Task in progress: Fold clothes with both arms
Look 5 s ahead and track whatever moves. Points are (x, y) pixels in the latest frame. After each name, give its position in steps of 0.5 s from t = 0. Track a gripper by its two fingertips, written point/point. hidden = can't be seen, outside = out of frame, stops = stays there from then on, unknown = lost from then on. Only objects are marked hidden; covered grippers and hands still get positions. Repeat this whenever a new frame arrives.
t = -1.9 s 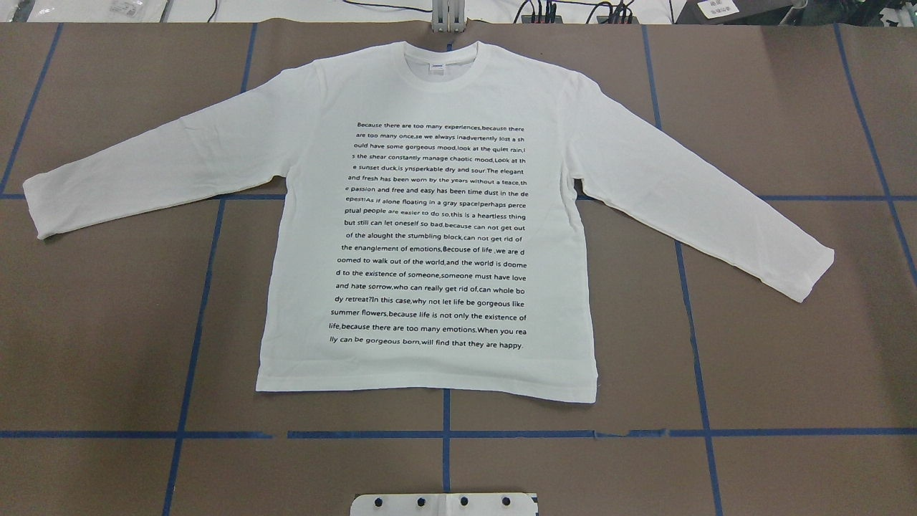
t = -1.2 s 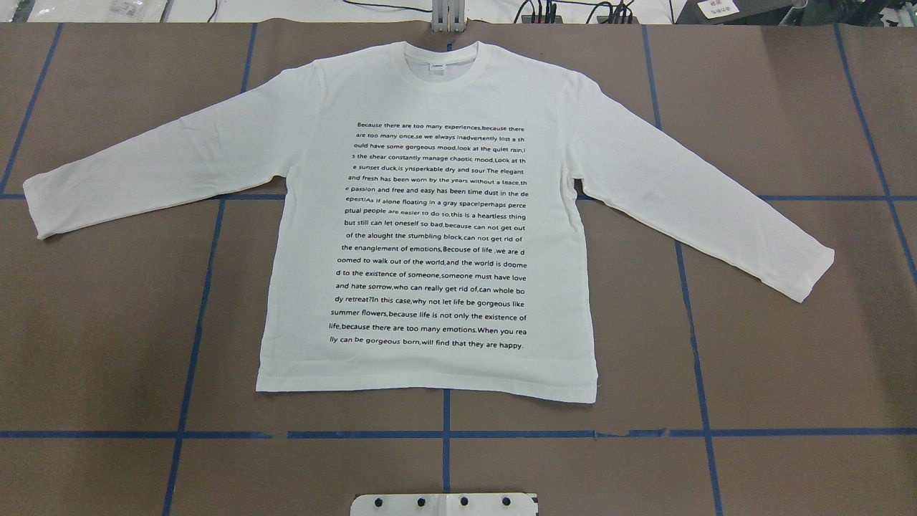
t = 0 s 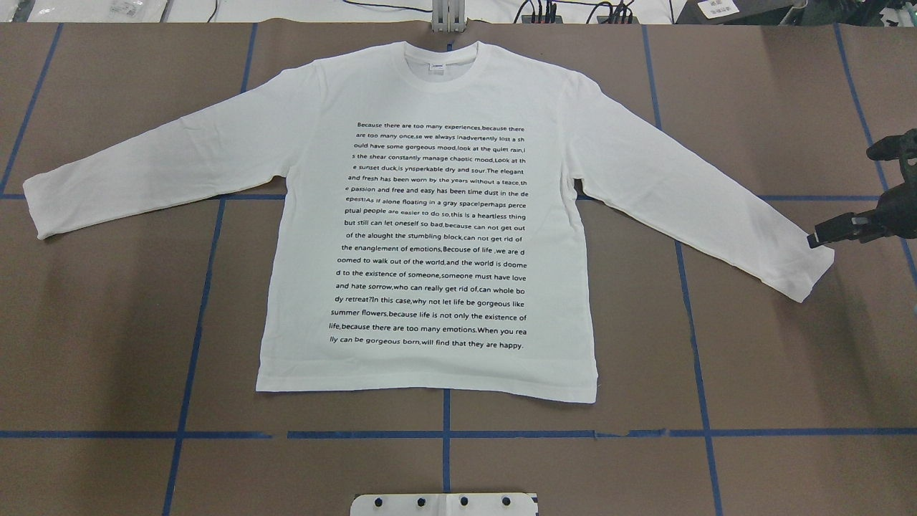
white long-sleeved shirt: (431, 214) (431, 214) (431, 214) (431, 214) (425, 213) (416, 213) (405, 214) (398, 215) stops
robot's right gripper: (811, 243)/(858, 238) (807, 252)/(854, 246) (802, 250)/(836, 245) (809, 250)/(811, 250) (775, 232)/(776, 232) (674, 148)/(675, 148) (529, 46)/(531, 46) (376, 65)/(378, 66) (356, 127)/(358, 127) (322, 112)/(324, 112) (275, 92)/(317, 90)

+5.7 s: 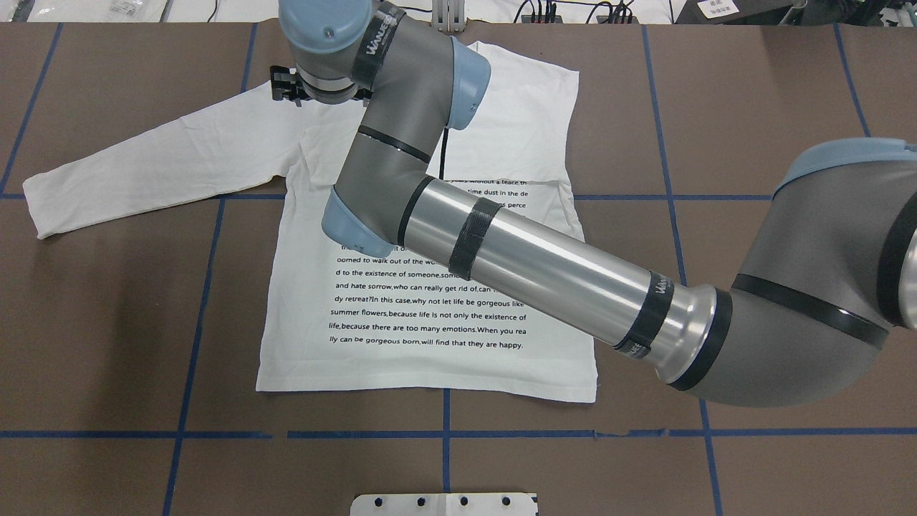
white long-sleeved shirt: (396, 215) (396, 215) (396, 215) (396, 215) (396, 215) (396, 215) (393, 216) (395, 216) (404, 216) (414, 219) (423, 222)
robot's left gripper: outside/(15, 172) (8, 189)/(58, 184) (2, 193)/(51, 189) (7, 195)/(53, 191) (10, 200)/(58, 197) (21, 200)/(56, 197) (40, 196)/(50, 195) (66, 178)/(67, 178) (131, 117)/(132, 117) (246, 49)/(247, 49) (392, 37)/(393, 36)
robot's right gripper: (333, 101)/(393, 102) (420, 85)/(482, 84) (495, 86)/(560, 87) (509, 92)/(574, 92) (515, 96)/(580, 96) (516, 96)/(581, 96) (519, 97)/(584, 97) (546, 118)/(611, 118) (617, 154)/(681, 153) (693, 187)/(756, 183) (722, 203)/(783, 200)

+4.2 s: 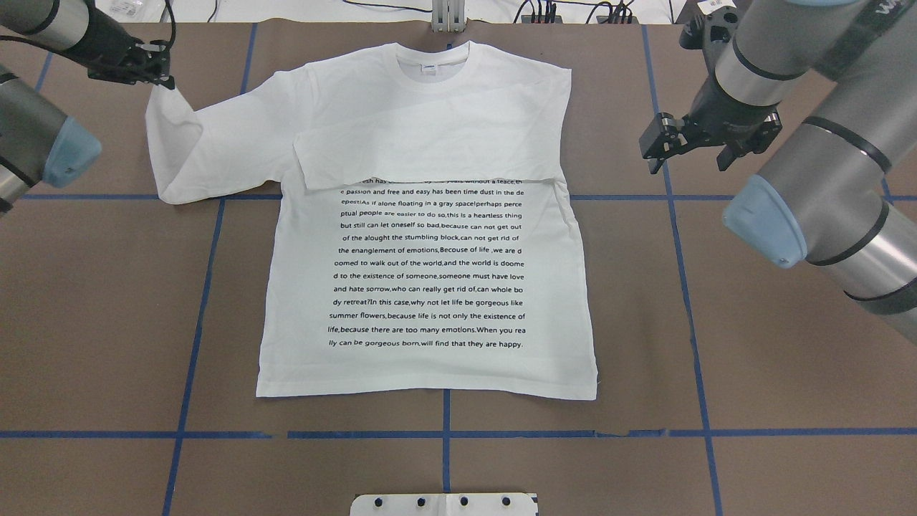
white long-sleeved shirt: (407, 216) (420, 220) (424, 223) (427, 226) stops
robot's left gripper: (176, 82)/(177, 82) (319, 32)/(321, 32) (421, 59)/(423, 58) (460, 95)/(462, 95) (479, 111)/(480, 111) (499, 148)/(501, 147) (542, 167)/(561, 161) (508, 165)/(560, 145) (423, 164)/(472, 148) (302, 202)/(355, 194) (222, 240)/(278, 234)
robot's right gripper: (655, 169)/(718, 166) (713, 198)/(775, 194) (723, 203)/(784, 200) (723, 203)/(784, 201) (724, 203)/(785, 201) (724, 203)/(785, 201) (722, 200)/(783, 198) (715, 197)/(776, 195) (667, 209)/(726, 213) (624, 259)/(684, 264) (584, 336)/(644, 341)

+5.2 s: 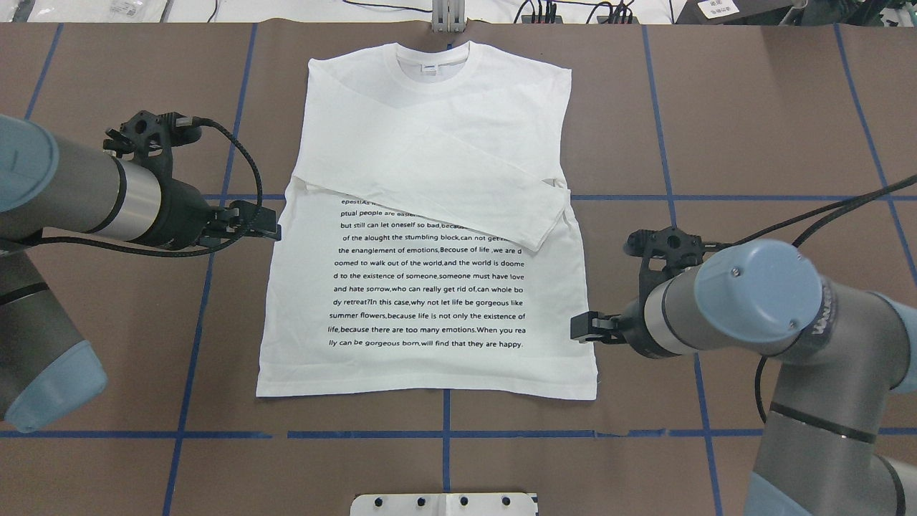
robot's right gripper: (574, 357)/(634, 361) (574, 372)/(633, 376) (573, 379)/(631, 382) (563, 387)/(620, 388) (563, 387)/(617, 389) (568, 379)/(621, 382) (571, 375)/(624, 379) (570, 376)/(622, 380) (567, 378)/(612, 381) stops

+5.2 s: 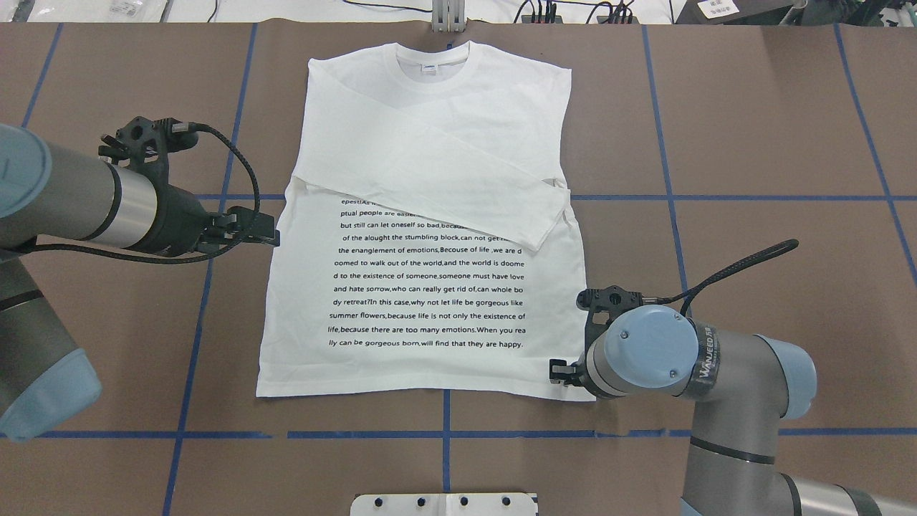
robot's left gripper: (221, 246)/(277, 239) (221, 246)/(277, 239) (221, 246)/(277, 239) (221, 278)/(276, 268) (223, 338)/(277, 325) (247, 361)/(299, 348) (242, 365)/(293, 352) (242, 379)/(293, 368) (248, 381)/(294, 371) (257, 381)/(292, 373) (270, 379)/(285, 376)
robot's right gripper: (566, 379)/(607, 382) (581, 383)/(588, 384) (582, 384)/(583, 384) (572, 378)/(573, 378) (568, 373)/(570, 373) (564, 367)/(566, 368) (560, 365)/(562, 365) (558, 363)/(559, 364) (557, 360)/(559, 361) (561, 355)/(562, 356) (562, 354)/(563, 354)

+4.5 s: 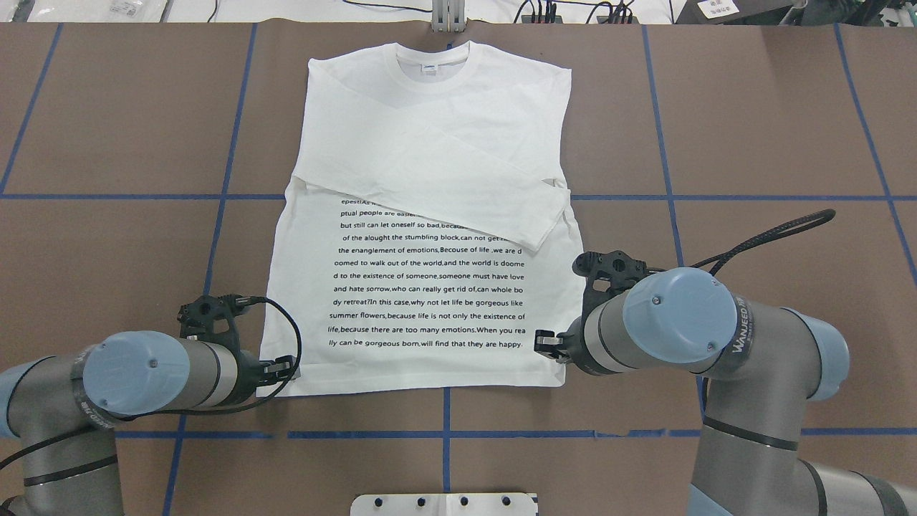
white long-sleeved shirt: (428, 226) (428, 228) (427, 230) (428, 245) (431, 297) (435, 349) (431, 331) (429, 286) (430, 264) (423, 252) (420, 243)
robot's left gripper: (257, 381)/(292, 373) (270, 379)/(285, 376) (279, 379)/(281, 379) (276, 397)/(278, 397) (284, 496)/(286, 495) outside (256, 477)/(258, 476) (247, 327)/(250, 326) (260, 247)/(263, 246) (255, 200)/(257, 199) (255, 184)/(257, 183)
robot's right gripper: (561, 355)/(562, 356) (562, 354)/(563, 354) (563, 354)/(565, 355) (571, 374)/(573, 375) (619, 444)/(621, 444) (647, 491)/(649, 491) (613, 412)/(614, 412) (606, 288)/(608, 289) (592, 211)/(593, 212) (587, 181)/(589, 181) (588, 167)/(590, 168)

